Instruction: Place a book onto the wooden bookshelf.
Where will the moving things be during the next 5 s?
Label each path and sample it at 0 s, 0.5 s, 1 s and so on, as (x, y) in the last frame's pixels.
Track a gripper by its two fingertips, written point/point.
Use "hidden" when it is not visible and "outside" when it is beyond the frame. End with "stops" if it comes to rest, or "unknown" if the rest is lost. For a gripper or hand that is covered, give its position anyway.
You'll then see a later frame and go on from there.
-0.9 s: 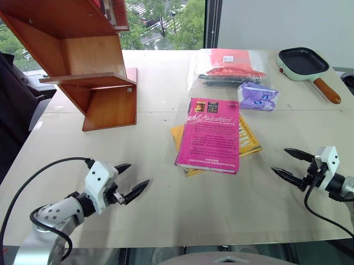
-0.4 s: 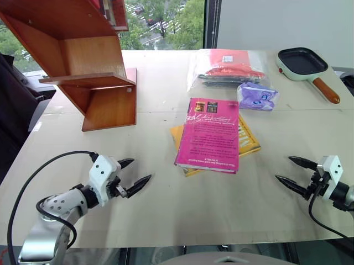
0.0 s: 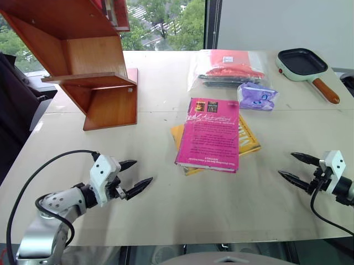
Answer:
pink book: (210, 133) (210, 133) (210, 133) (190, 135) (186, 135) (186, 135) (185, 135) (183, 130) (204, 51) (185, 30) (144, 42)
left gripper: (137, 161)/(153, 178) (123, 140)/(136, 162) (122, 137)/(132, 161) (124, 142)/(133, 166) (124, 147)/(136, 166) (149, 144)/(152, 138) (158, 149)/(161, 144) (165, 150)/(168, 147) (174, 93)/(178, 93) (145, 26)/(148, 36) (111, 39)/(113, 49)
right gripper: (290, 153)/(278, 171) (263, 126)/(262, 129) (237, 125)/(237, 128) (217, 128)/(217, 131) (218, 129)/(219, 131) (258, 134)/(255, 159) (258, 139)/(255, 169) (260, 141)/(256, 175) (274, 105)/(272, 135) (267, 72)/(274, 98) (264, 71)/(265, 95)

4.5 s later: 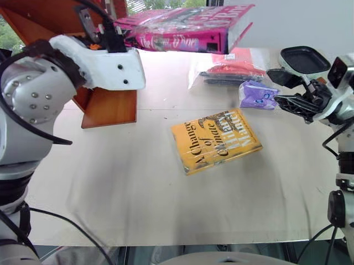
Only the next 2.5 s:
pink book: (185, 30) (144, 42) (103, 54) (82, 65) (83, 66) (90, 65)
left gripper: (145, 26)/(148, 36) (111, 39)/(113, 49) (76, 52)/(79, 62) (56, 61)/(58, 72) (36, 59)/(40, 81) (45, 58)/(59, 74)
right gripper: (267, 72)/(274, 98) (264, 71)/(265, 95) (262, 70)/(257, 93) (261, 72)/(254, 93) (263, 71)/(254, 93) (268, 93)/(260, 111)

